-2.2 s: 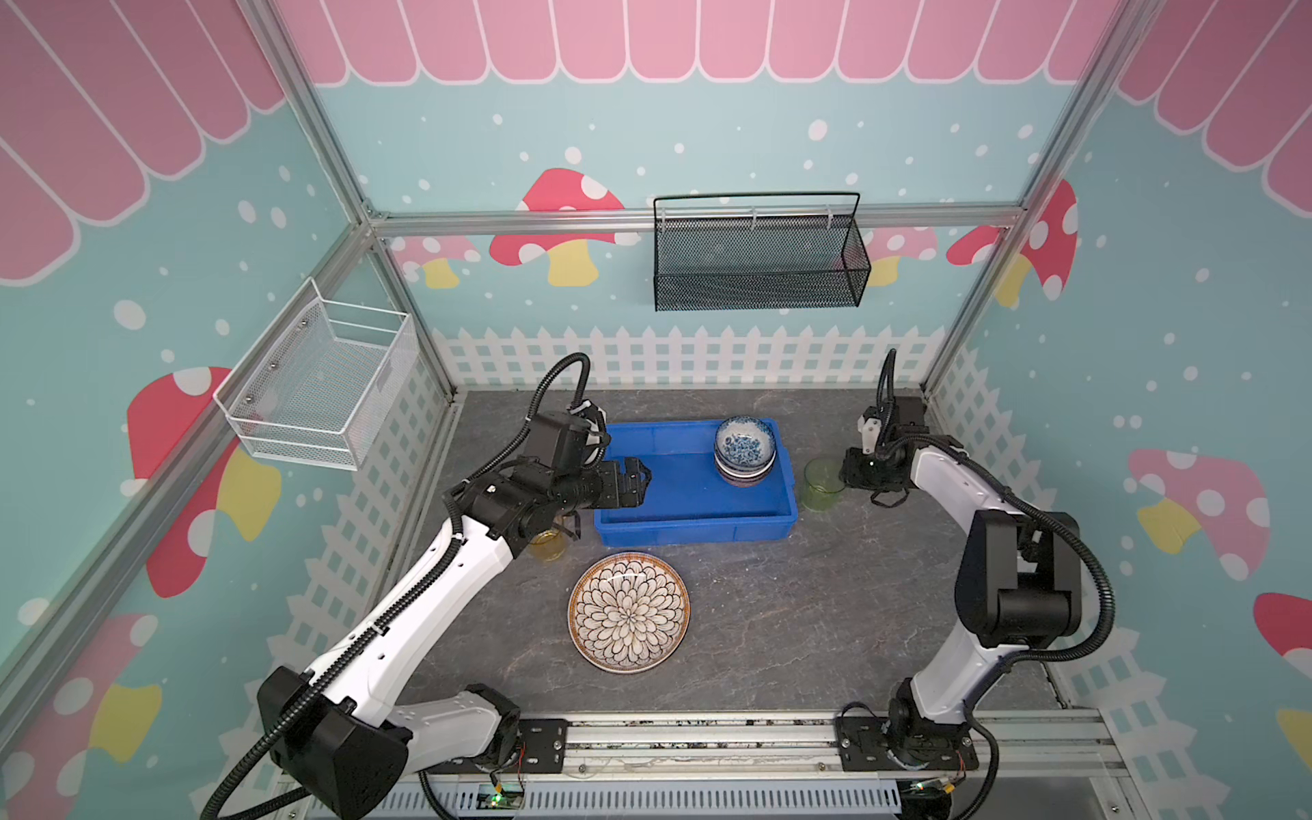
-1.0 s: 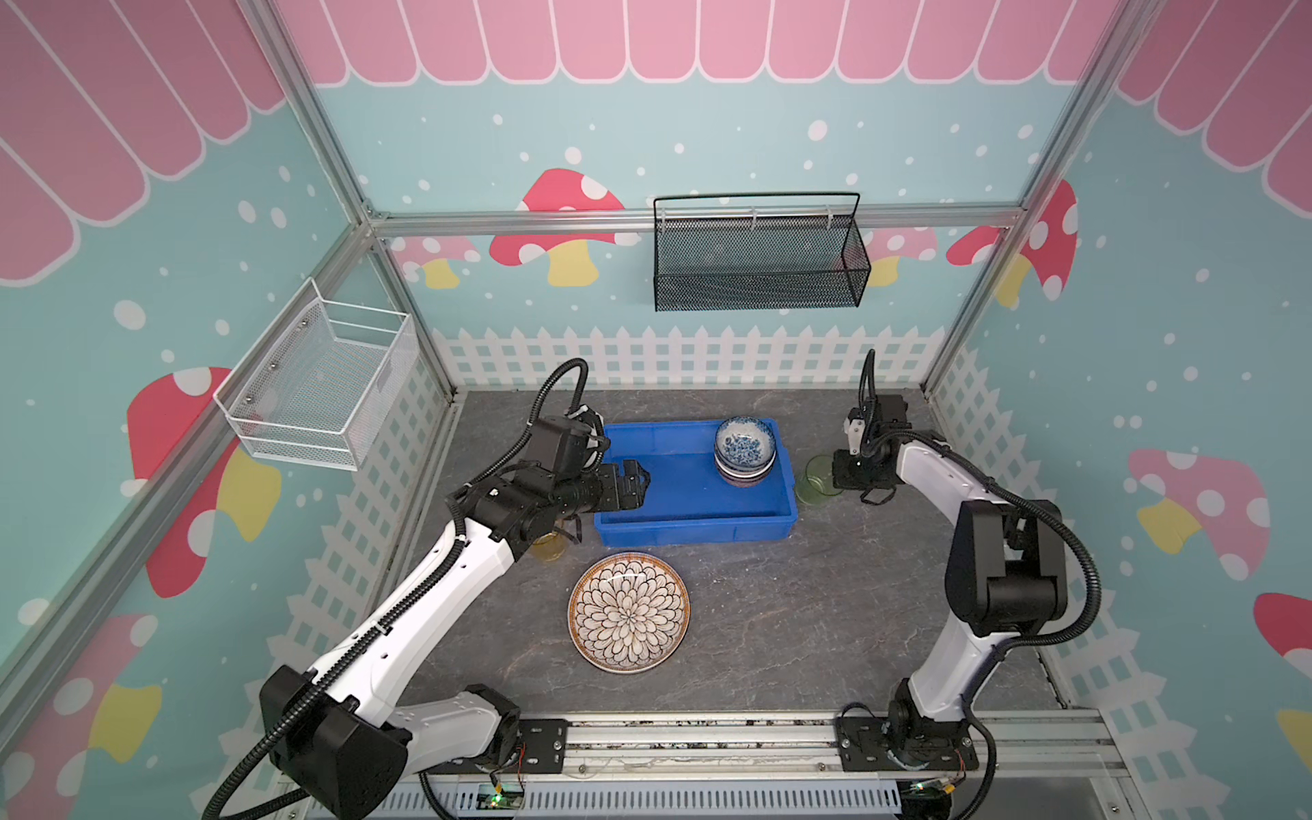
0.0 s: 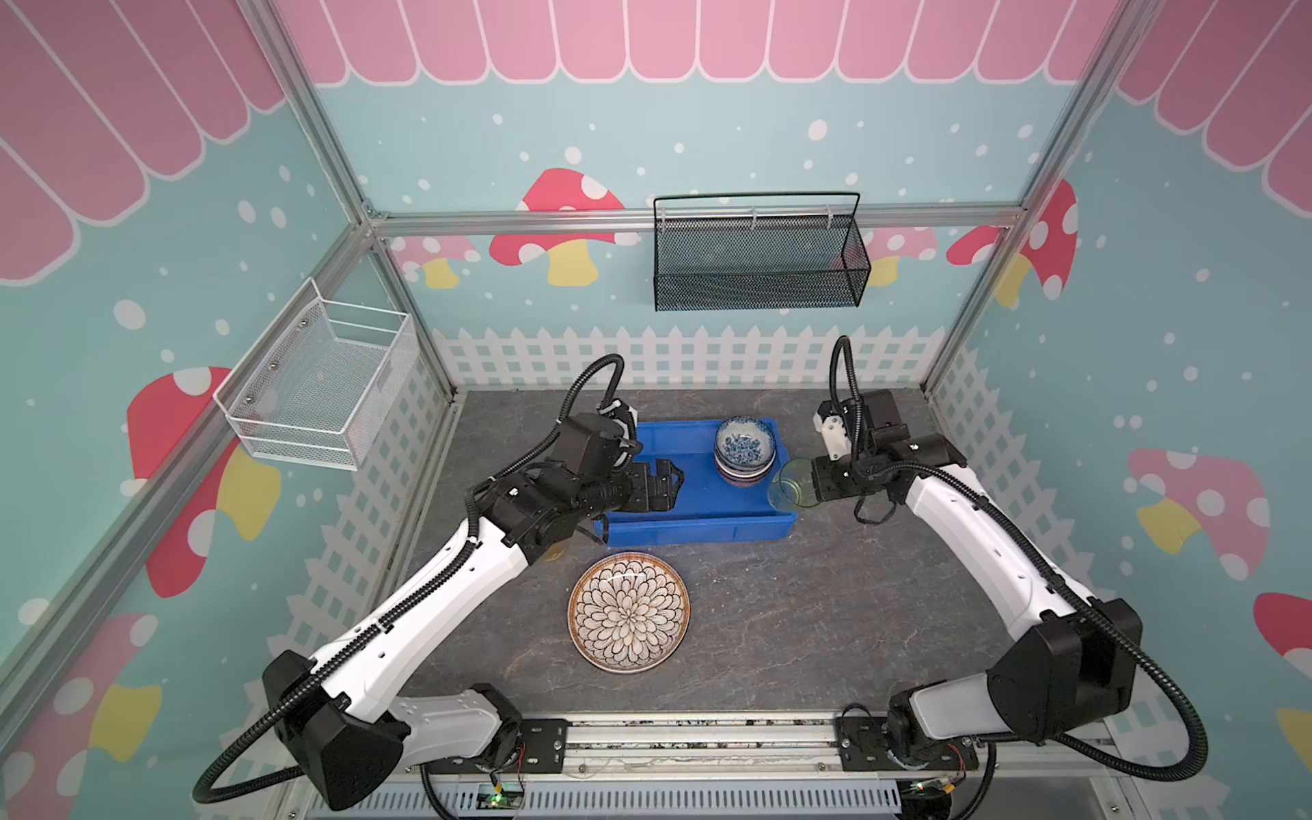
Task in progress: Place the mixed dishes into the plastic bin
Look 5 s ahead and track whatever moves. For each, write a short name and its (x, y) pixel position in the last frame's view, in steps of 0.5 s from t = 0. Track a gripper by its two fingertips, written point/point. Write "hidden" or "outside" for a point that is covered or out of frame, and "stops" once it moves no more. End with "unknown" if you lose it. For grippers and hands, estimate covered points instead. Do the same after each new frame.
green translucent cup: (791, 488) (761, 498) (752, 500) (744, 494) (742, 484) (752, 486) stops
robot's left gripper: (628, 477)/(680, 477) (676, 488)/(728, 492) (698, 485)/(743, 489) (701, 480)/(744, 485) (684, 468)/(728, 472) (657, 471)/(700, 472) (646, 475)/(692, 475) (645, 477)/(691, 476) (645, 477)/(692, 475) (632, 477)/(681, 472) (526, 501)/(578, 477)
robot's right gripper: (819, 480)/(822, 480) (785, 490)/(788, 489) (773, 491)/(776, 490) (767, 492)/(769, 491) (764, 471)/(766, 471) (774, 479)/(776, 479) (775, 484)/(777, 483) (774, 490)/(777, 489) (770, 494)/(777, 492) (767, 494)/(784, 489) (761, 473)/(812, 460)

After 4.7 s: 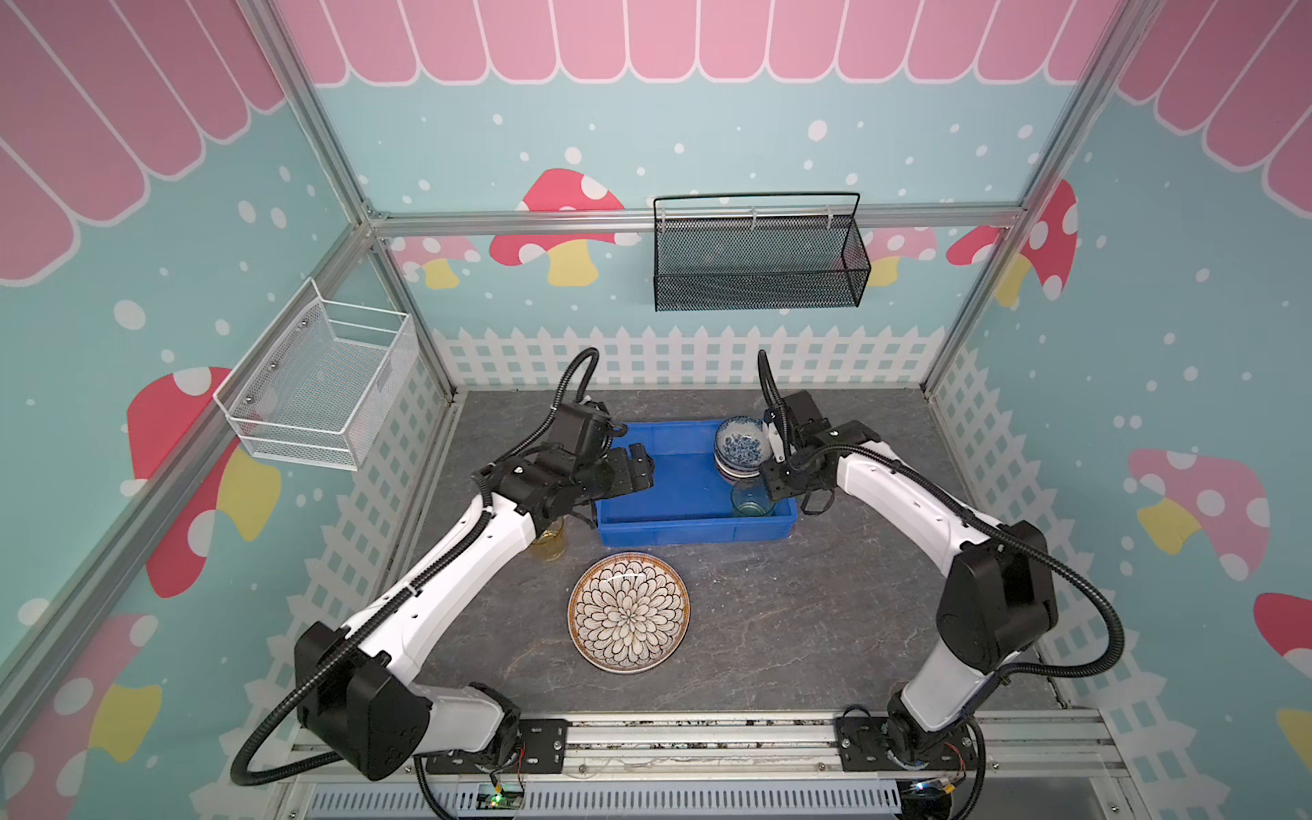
amber translucent cup: (545, 533) (545, 533) (545, 533) (545, 533) (545, 533) (545, 533) (545, 533) (544, 533) (533, 531) (554, 502) (674, 463)
robot's left gripper: (601, 478)/(651, 465) (486, 541)/(536, 509) (483, 570)/(523, 538) (503, 552)/(531, 529) (509, 545)/(530, 529) (514, 544)/(532, 530) (519, 541)/(531, 532) (523, 539)/(525, 538) (513, 546)/(513, 545) (533, 515)/(534, 515) (650, 465)/(650, 465)
robot's right gripper: (767, 487)/(795, 479) (765, 476)/(813, 465) (768, 470)/(813, 457) (770, 467)/(814, 456) (771, 470)/(815, 459) (776, 474)/(821, 464) (781, 480)/(826, 470) stops

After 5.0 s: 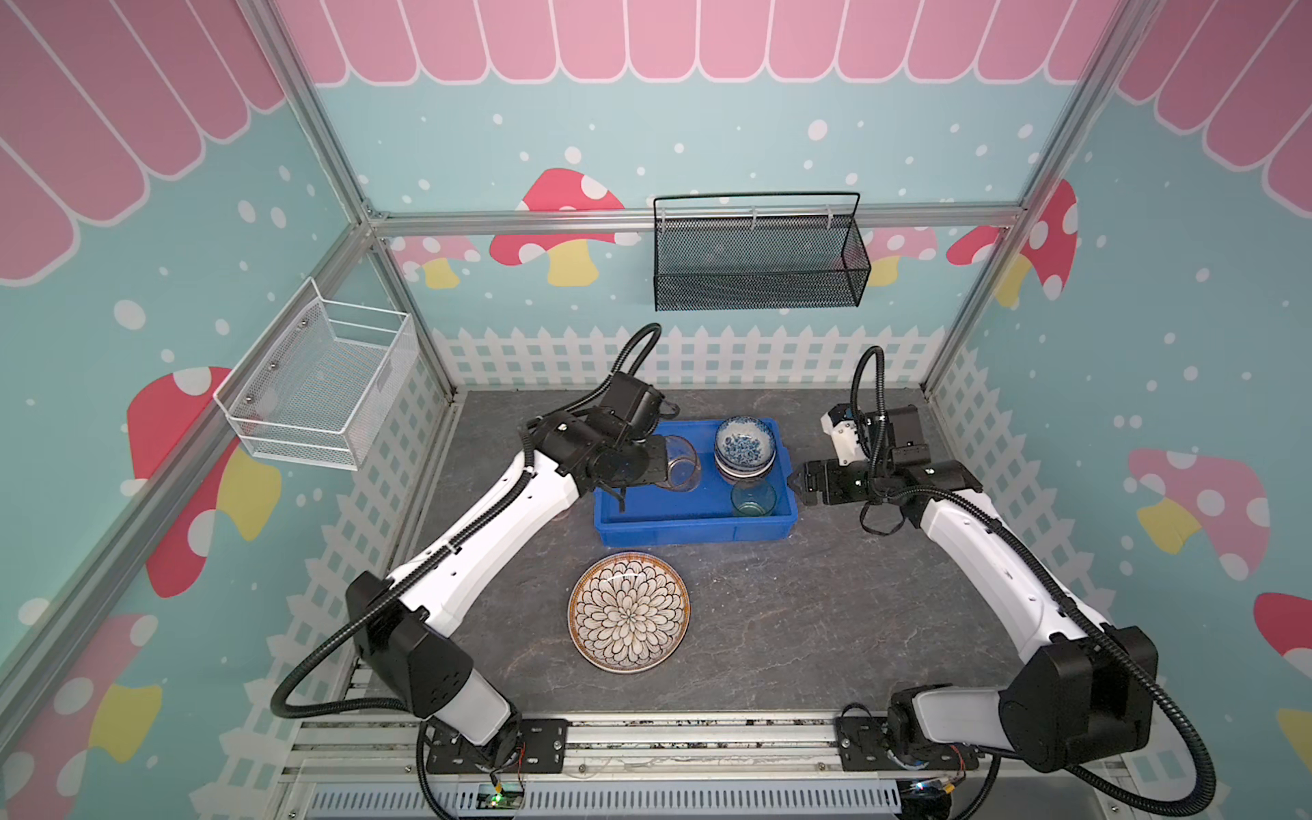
amber translucent cup: (674, 463) (739, 458) (751, 463) (752, 473) (752, 478) (752, 482) stops
robot's left gripper: (650, 465)/(650, 465) (722, 451)/(722, 451) (730, 459)/(730, 459) (732, 471)/(732, 471) (731, 475)/(731, 475) (734, 474)/(735, 474) (731, 479)/(738, 480) (733, 475)/(748, 477) (718, 455)/(757, 461) (614, 452)/(666, 444) (502, 477)/(548, 449)
robot's right gripper: (790, 481)/(835, 476) (801, 482)/(848, 478) (810, 490)/(858, 487) (811, 492)/(859, 489) (811, 494)/(858, 491) (813, 497)/(860, 495) (813, 497)/(861, 495) (812, 497)/(859, 495) (809, 498)/(854, 494) (807, 493)/(852, 491) (815, 476)/(863, 475)

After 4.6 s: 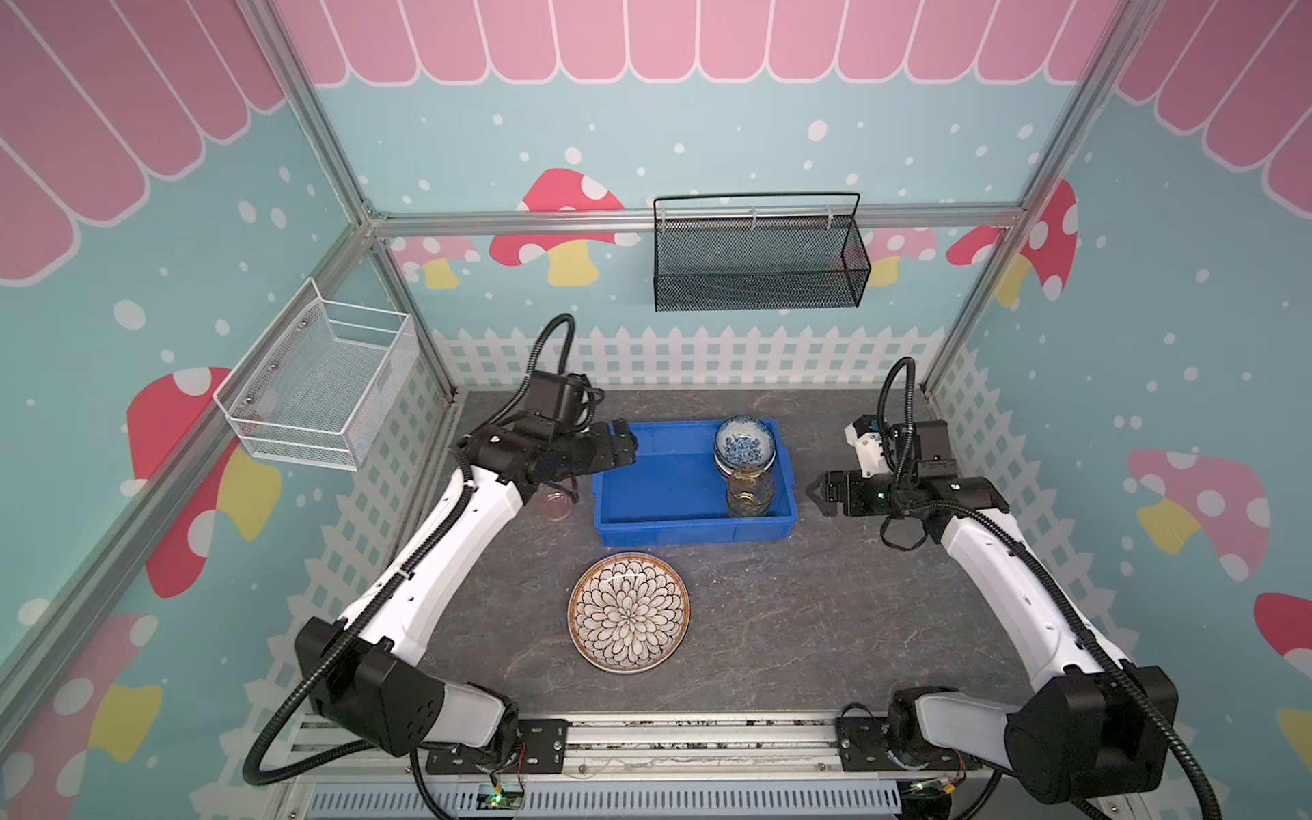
pink translucent cup: (549, 492) (549, 492) (549, 492) (549, 492) (550, 492) (555, 492) (576, 484) (623, 443) (675, 452) (727, 461) (755, 469)
robot's left gripper: (583, 456)/(633, 443) (492, 478)/(536, 447) (494, 489)/(534, 459) (517, 500)/(546, 480) (528, 501)/(540, 493) (535, 499)/(537, 498) (542, 492)/(542, 492) (600, 444)/(600, 444) (716, 445)/(716, 445) (732, 455)/(733, 455) (734, 465)/(734, 465)

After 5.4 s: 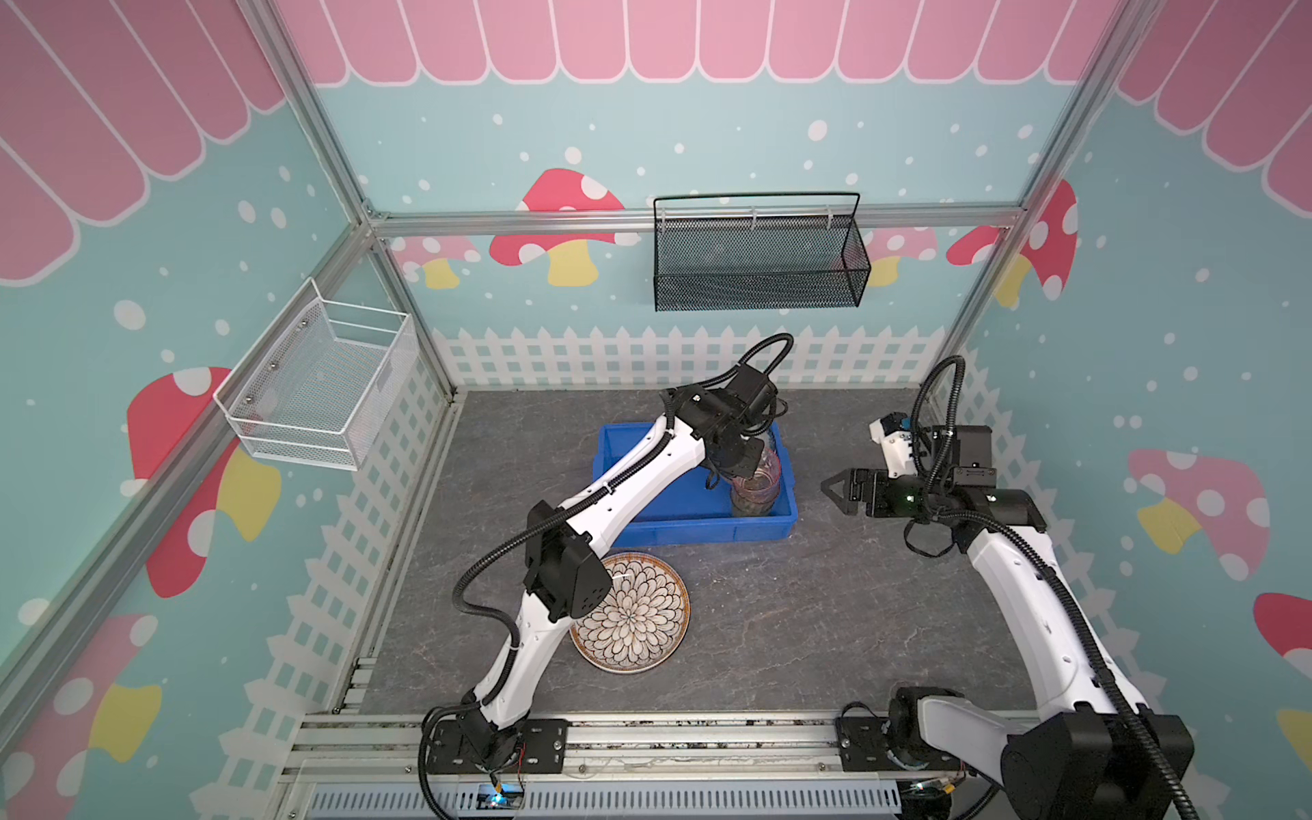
robot's left gripper: (735, 464)/(736, 464) (735, 468)/(742, 470) (736, 469)/(745, 471) (739, 472)/(743, 473) (733, 471)/(751, 476) (716, 436)/(769, 446) (607, 451)/(660, 440) (541, 476)/(591, 453) (511, 524)/(560, 495) (505, 558)/(552, 526) (509, 576)/(555, 543)
robot's right gripper: (824, 486)/(866, 487) (824, 489)/(867, 489) (825, 490)/(868, 491) (827, 492)/(870, 492) (828, 492)/(871, 492) (822, 492)/(857, 494) (774, 541)/(803, 540) (719, 585)/(749, 582) (683, 593)/(711, 588) (670, 591)/(694, 585) (664, 596)/(686, 590)

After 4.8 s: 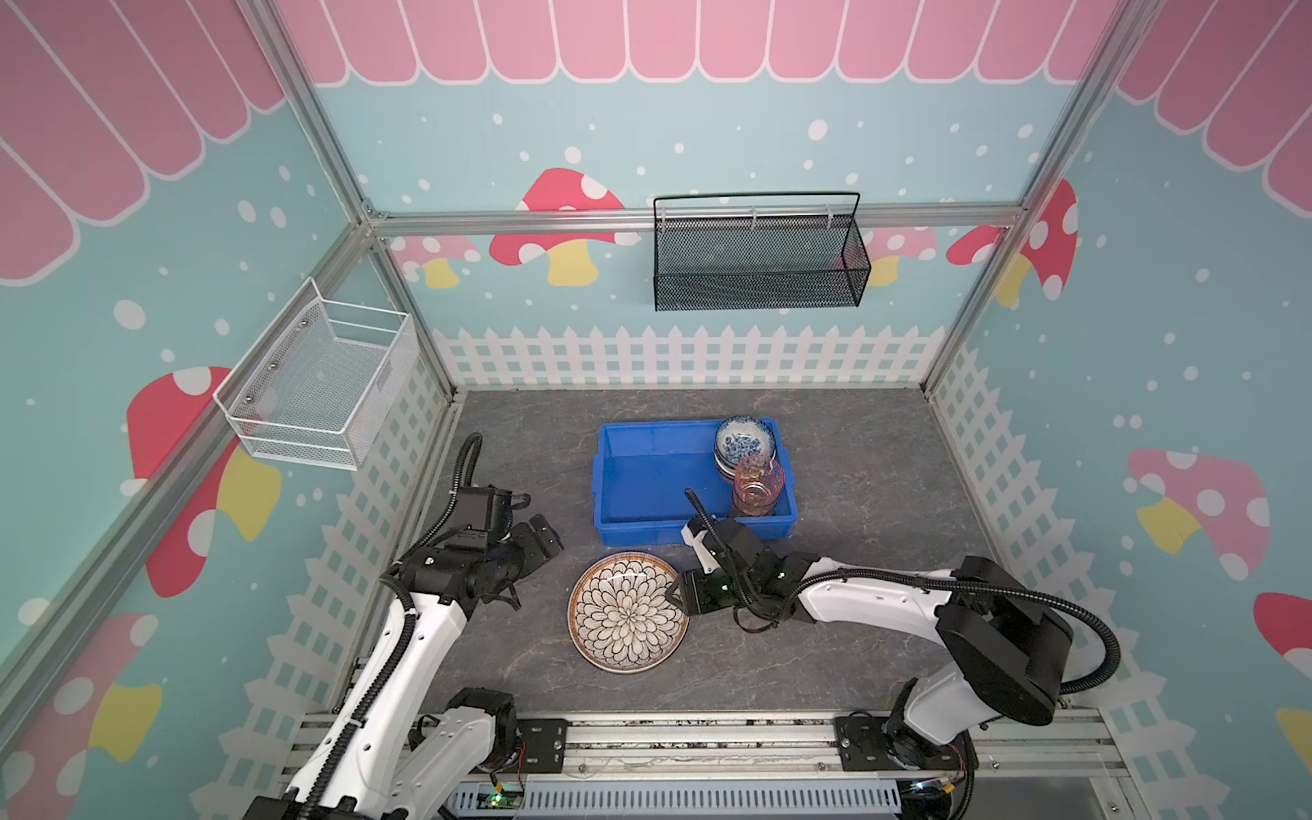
robot's left gripper: (508, 571)/(554, 538) (510, 586)/(555, 551) (517, 600)/(560, 564) (519, 600)/(562, 564) (520, 601)/(563, 565) (523, 604)/(565, 568) (525, 603)/(566, 566) (525, 602)/(566, 566) (526, 603)/(567, 566) (544, 619)/(587, 585) (546, 627)/(589, 592)

